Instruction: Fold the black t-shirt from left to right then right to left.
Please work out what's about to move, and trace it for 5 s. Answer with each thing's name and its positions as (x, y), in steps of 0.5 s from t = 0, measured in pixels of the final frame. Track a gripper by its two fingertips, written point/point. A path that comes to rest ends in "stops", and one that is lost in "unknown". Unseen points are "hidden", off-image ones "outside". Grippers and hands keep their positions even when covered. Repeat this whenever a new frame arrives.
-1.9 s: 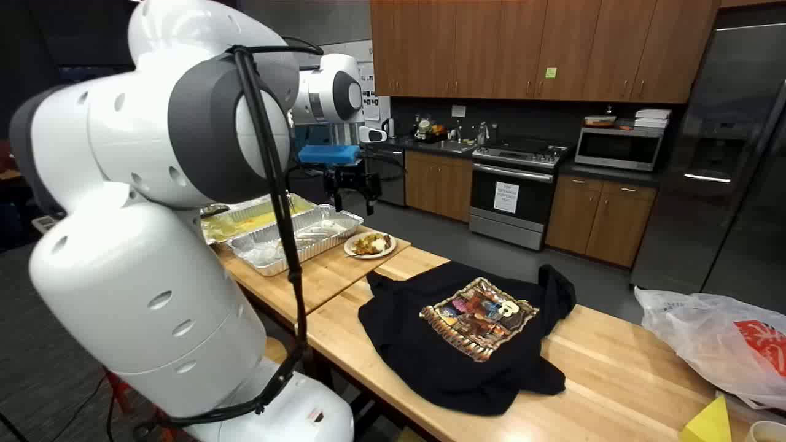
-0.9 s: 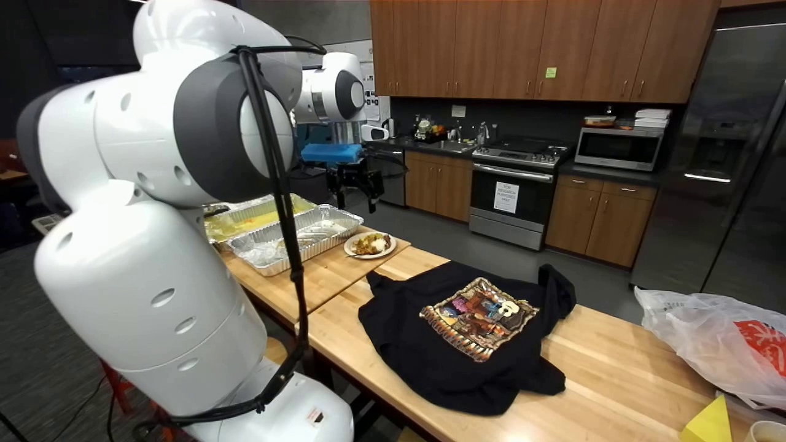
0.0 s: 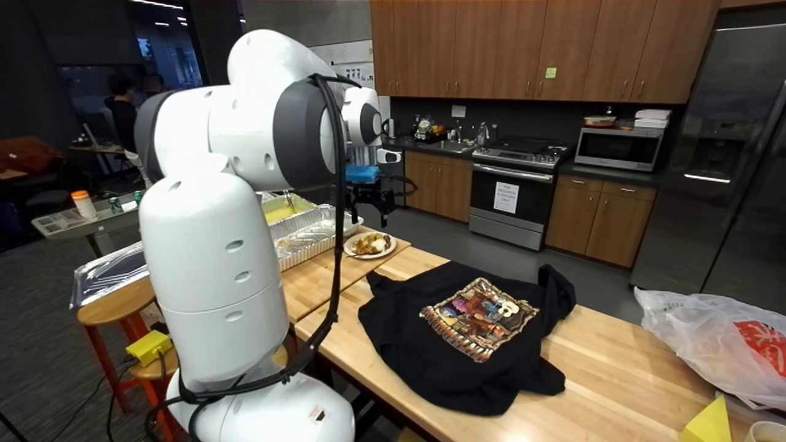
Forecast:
gripper: (384, 229)/(358, 225) (383, 237)/(357, 233) (383, 238)/(357, 234) (385, 239)/(360, 235) (384, 264)/(360, 259) (382, 275)/(358, 270) (379, 277)/(356, 273) (383, 278)/(360, 275) stops

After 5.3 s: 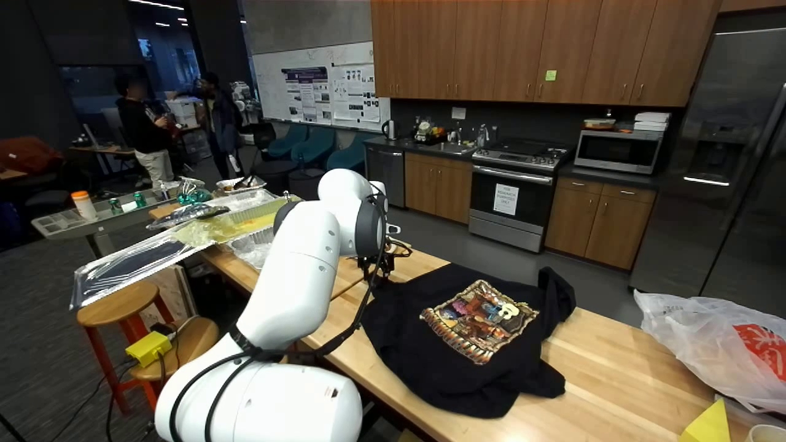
black printed t-shirt: (463, 330) (463, 330) (454, 326) (436, 316) (434, 311) (437, 310) (445, 317) (450, 321) (454, 322) stops
gripper: (386, 282)/(368, 279) (382, 280)/(375, 279) (371, 267)/(370, 266) (361, 244)/(360, 244) (374, 218)/(373, 218) (407, 210)/(406, 210) (447, 230)/(446, 229) (472, 256)/(470, 255) (486, 281)/(485, 280) (483, 294)/(482, 294) (475, 301)/(473, 299)

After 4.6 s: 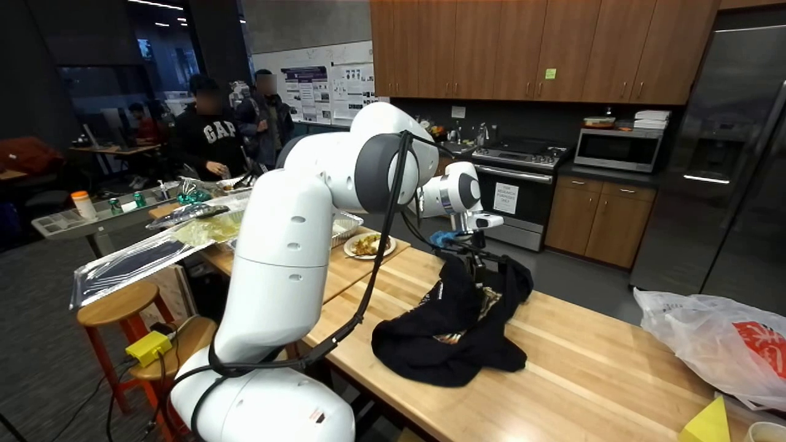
gripper: (481, 296)/(480, 296) (476, 300)/(473, 298) (480, 292)/(476, 286) (465, 293)/(461, 286) (456, 303)/(452, 298) (446, 306)/(442, 302) (435, 310)/(430, 308) (413, 304)/(404, 299) (396, 287)/(384, 278) (439, 273)/(427, 260) (452, 293)/(445, 283)

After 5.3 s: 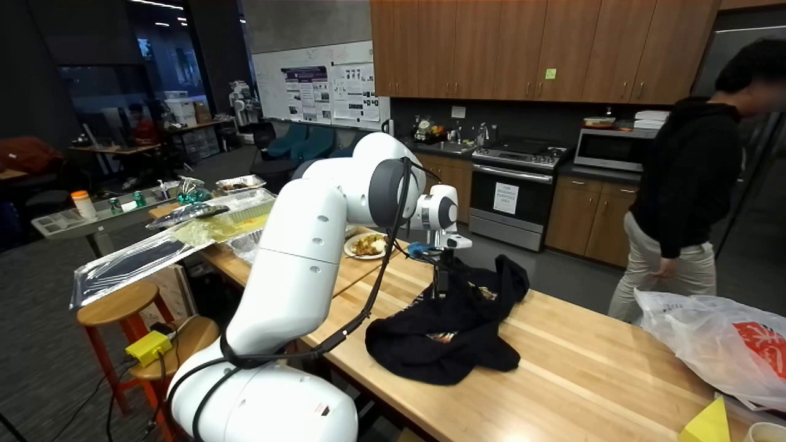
black printed t-shirt: (451, 323) (450, 323) (427, 317) (404, 306) stops
gripper: (442, 305)/(438, 298) (436, 315)/(432, 311) (418, 311)/(412, 304) (394, 301)/(382, 292) (393, 288)/(379, 279) (411, 270)/(396, 259) (420, 268)/(406, 256) (428, 274)/(416, 261) (448, 265)/(436, 253) (474, 253)/(458, 243) (480, 248)/(461, 240)

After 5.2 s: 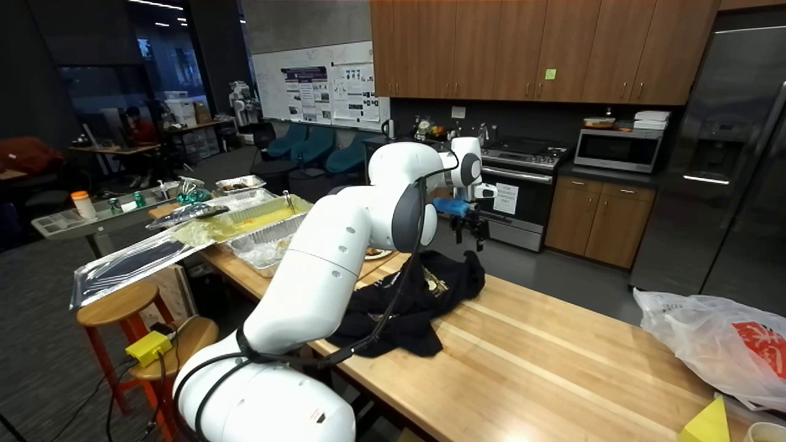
black printed t-shirt: (402, 304) (402, 304) (402, 304) (402, 304) (402, 304) (402, 304) (402, 304) (403, 303) (407, 299) (409, 291) (411, 282)
gripper: (480, 250)/(460, 244) (480, 266)/(459, 261) (483, 286)/(460, 281) (477, 279)/(455, 271) (471, 285)/(449, 276) (464, 296)/(444, 288) (453, 297)/(446, 295) (451, 282)/(451, 282) (453, 246)/(453, 246) (438, 215)/(437, 215) (432, 194)/(431, 194)

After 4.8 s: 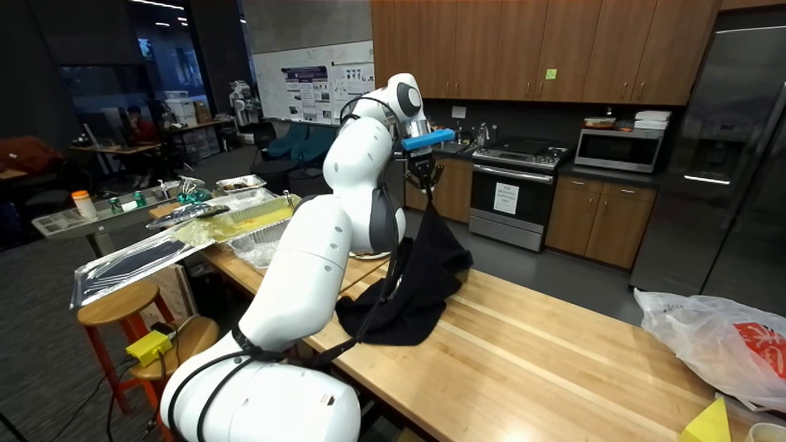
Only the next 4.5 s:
gripper: (431, 200)/(431, 200) (436, 191)/(435, 191) (437, 196)/(437, 196) (425, 209)/(425, 209) (416, 228)/(416, 228) (414, 232)/(414, 232) (402, 228)/(402, 228) (397, 222)/(387, 224) (392, 206)/(365, 212) (416, 192)/(384, 199)

